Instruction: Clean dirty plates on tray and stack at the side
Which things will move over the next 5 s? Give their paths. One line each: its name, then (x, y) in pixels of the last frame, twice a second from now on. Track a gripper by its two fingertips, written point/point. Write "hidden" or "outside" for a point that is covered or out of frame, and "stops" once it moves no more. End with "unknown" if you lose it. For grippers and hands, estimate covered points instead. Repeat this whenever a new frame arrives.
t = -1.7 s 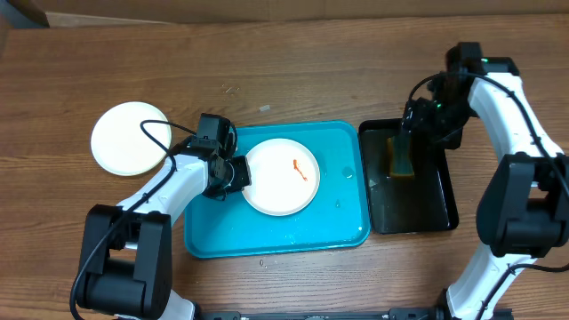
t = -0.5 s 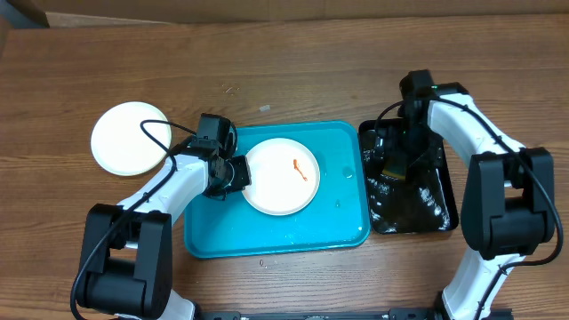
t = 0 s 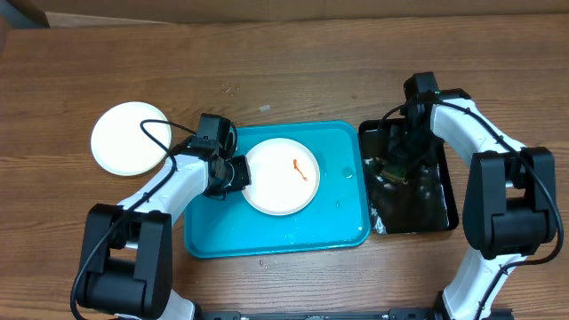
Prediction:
green and yellow sponge: (395, 165) (396, 162) (397, 161) (396, 162) (396, 163) (396, 162) (397, 161) (398, 161) (401, 155) (365, 143) (305, 148)
robot's right gripper: (390, 158)/(406, 161) (393, 142)/(404, 144) (383, 154)/(415, 160) (379, 161)/(406, 165) (374, 157)/(413, 162) (386, 159)/(410, 163) (398, 160)/(399, 160) (401, 150)/(401, 150) (406, 155)/(406, 155) (368, 121)/(368, 121) (296, 143)/(296, 143)

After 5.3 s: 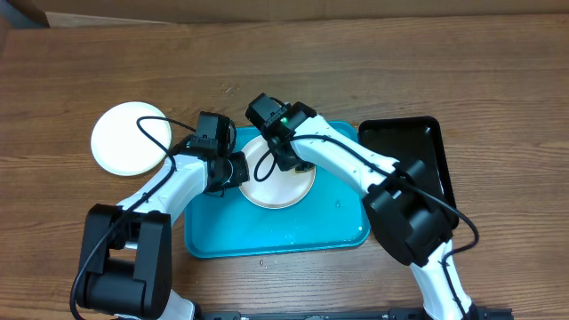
green and yellow sponge: (302, 164) (291, 171) (312, 154) (342, 152) (371, 155) (401, 158) stops
robot's right gripper: (303, 155)/(304, 155) (288, 165)/(289, 165) (296, 153)/(296, 153) (396, 140)/(396, 140) (392, 155)/(413, 155) (395, 156)/(409, 157) (387, 151)/(418, 153) (390, 152)/(410, 154) (389, 165)/(408, 167) (385, 137)/(422, 142) (445, 110)/(485, 127)

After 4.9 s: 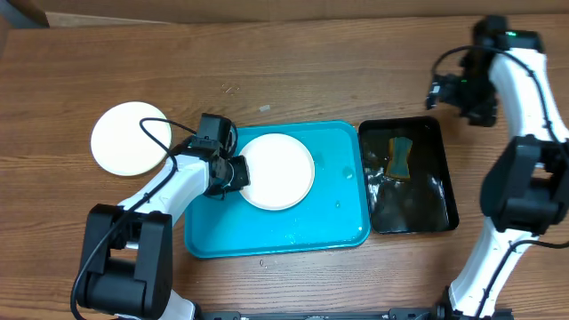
white plate with sauce stain: (276, 172) (280, 153) (285, 134) (317, 133) (356, 137) (395, 141) (396, 124) (256, 96) (127, 123) (113, 134) (126, 137)
robot's left gripper: (239, 182)/(242, 182) (246, 185)/(246, 185) (241, 141)/(242, 141) (310, 111)/(311, 111) (389, 128)/(389, 128) (400, 116)/(400, 116) (365, 116)/(365, 116) (212, 93)/(213, 93) (83, 151)/(83, 151) (81, 149)/(81, 149) (90, 157)/(102, 145)
robot's right gripper: (431, 110)/(471, 124) (475, 114)/(513, 136) (475, 113)/(513, 135) (477, 105)/(515, 127) stops

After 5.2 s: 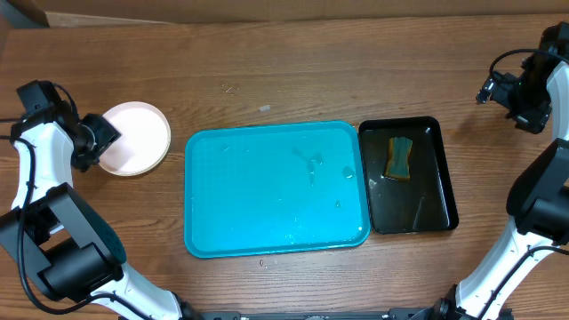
robot's left gripper: (98, 153)/(118, 134) (117, 120)/(141, 96) (97, 131)/(128, 107) stops
robot's right gripper: (478, 104)/(516, 125) (478, 104)/(516, 125) (478, 104)/(516, 125) (444, 94)/(484, 110) (402, 64)/(460, 63) (462, 123)/(534, 105) (428, 172)/(486, 155) (411, 179)/(461, 166) (400, 187)/(446, 176) stops

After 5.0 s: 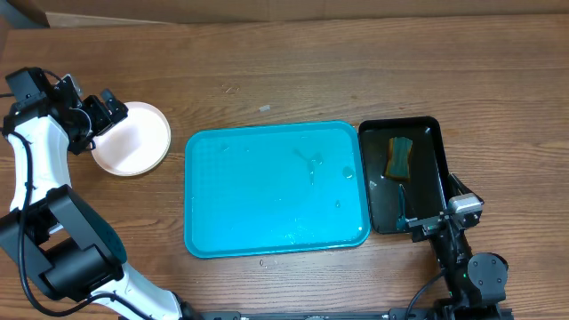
robot's left gripper: (95, 132)/(126, 108) (106, 124)/(139, 102) (92, 75)/(149, 65) (109, 155)/(167, 150) (91, 183)/(162, 185) (119, 175)/(178, 175) (151, 190)/(197, 185) stops

